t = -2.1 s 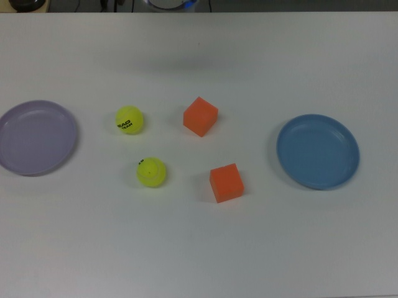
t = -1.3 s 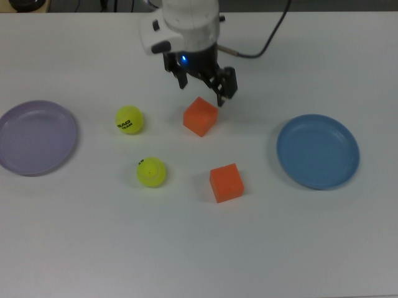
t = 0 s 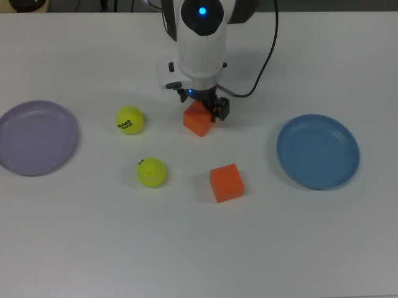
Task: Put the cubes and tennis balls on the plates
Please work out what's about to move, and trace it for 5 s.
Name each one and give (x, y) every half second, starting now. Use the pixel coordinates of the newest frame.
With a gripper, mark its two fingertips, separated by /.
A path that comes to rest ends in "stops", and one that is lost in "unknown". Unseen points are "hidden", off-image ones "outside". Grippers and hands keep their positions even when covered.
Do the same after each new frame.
orange cube: (200, 117) (200, 117) (236, 117) (293, 113) (316, 130) (316, 137) stops
gripper: (185, 102)/(213, 120) (187, 115)/(210, 129) (223, 115)/(246, 124) (284, 114)/(312, 118) (304, 134)/(330, 135) (303, 139)/(333, 141) (299, 144)/(341, 148) (242, 166)/(284, 166) (191, 173)/(232, 170) (198, 172)/(238, 169) (203, 176)/(241, 172)

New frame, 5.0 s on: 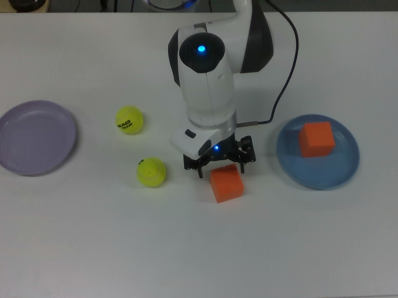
orange cube: (226, 183) (227, 183) (232, 184) (236, 186) (260, 143) (301, 115) (316, 122) (321, 128) stops
gripper: (202, 176)/(241, 172) (210, 177)/(247, 172) (217, 184)/(254, 178) (224, 187)/(250, 183) (236, 146)/(262, 143) (294, 109)/(321, 108) (305, 124)/(331, 125) (311, 125)/(336, 126) (311, 125)/(346, 126) (281, 78)/(328, 83) (165, 58)/(207, 69)

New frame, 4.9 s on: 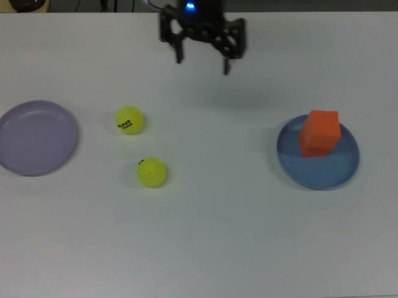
yellow tennis ball: (130, 120) (130, 120) (130, 120) (130, 120) (129, 120) (127, 120) (72, 119) (42, 122) (52, 119) stops
gripper: (182, 62)/(226, 72) (126, 65)/(163, 75) (118, 91)/(150, 102) (112, 99)/(142, 112) (110, 108)/(139, 121) (113, 120)/(136, 131) (64, 120)/(84, 133) (31, 121)/(48, 136) (21, 103)/(49, 120) (87, 119)/(123, 127) (132, 153)/(169, 158)

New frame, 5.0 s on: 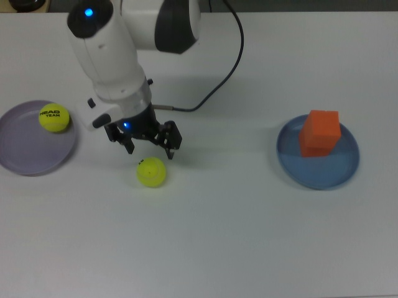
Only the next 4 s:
yellow tennis ball: (152, 172) (152, 172) (146, 173) (80, 153) (41, 141) (39, 141) (49, 145) (52, 145) (53, 146)
gripper: (132, 153)/(169, 158) (128, 161)/(165, 167) (133, 171)/(160, 177) (82, 155)/(106, 165) (29, 136)/(48, 149) (29, 134)/(49, 149) (37, 95)/(69, 111) (91, 59)/(133, 67) (102, 48)/(144, 55)

